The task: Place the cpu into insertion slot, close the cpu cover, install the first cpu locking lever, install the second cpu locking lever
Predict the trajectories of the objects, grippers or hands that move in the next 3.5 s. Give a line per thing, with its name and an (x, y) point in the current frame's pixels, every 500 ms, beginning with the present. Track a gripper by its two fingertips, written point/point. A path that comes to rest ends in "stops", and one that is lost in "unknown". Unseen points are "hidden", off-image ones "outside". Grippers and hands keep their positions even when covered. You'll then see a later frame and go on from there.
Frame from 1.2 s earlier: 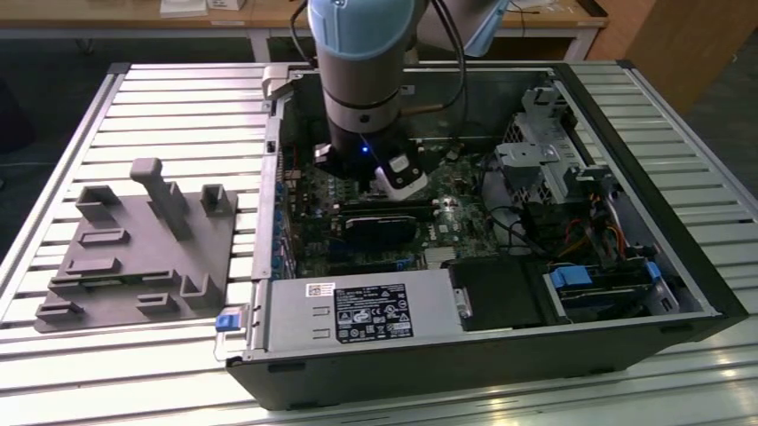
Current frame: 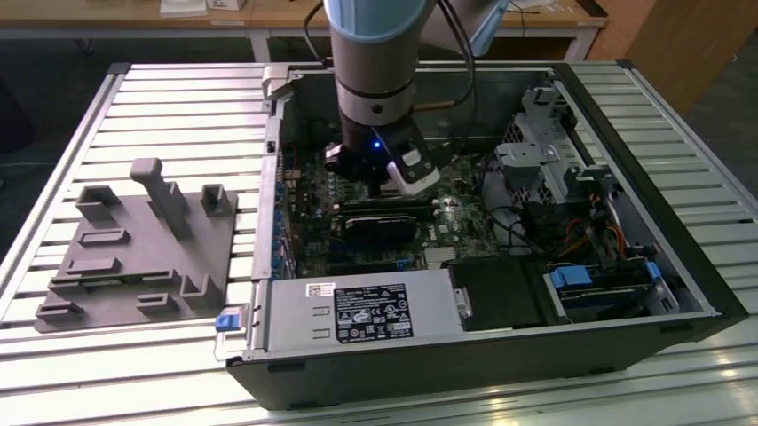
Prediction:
gripper: (375, 197)/(375, 197) (385, 194)/(384, 194) (391, 191)/(390, 191) (393, 188)/(393, 188) (394, 186)/(393, 186) (393, 181)/(393, 181) stops

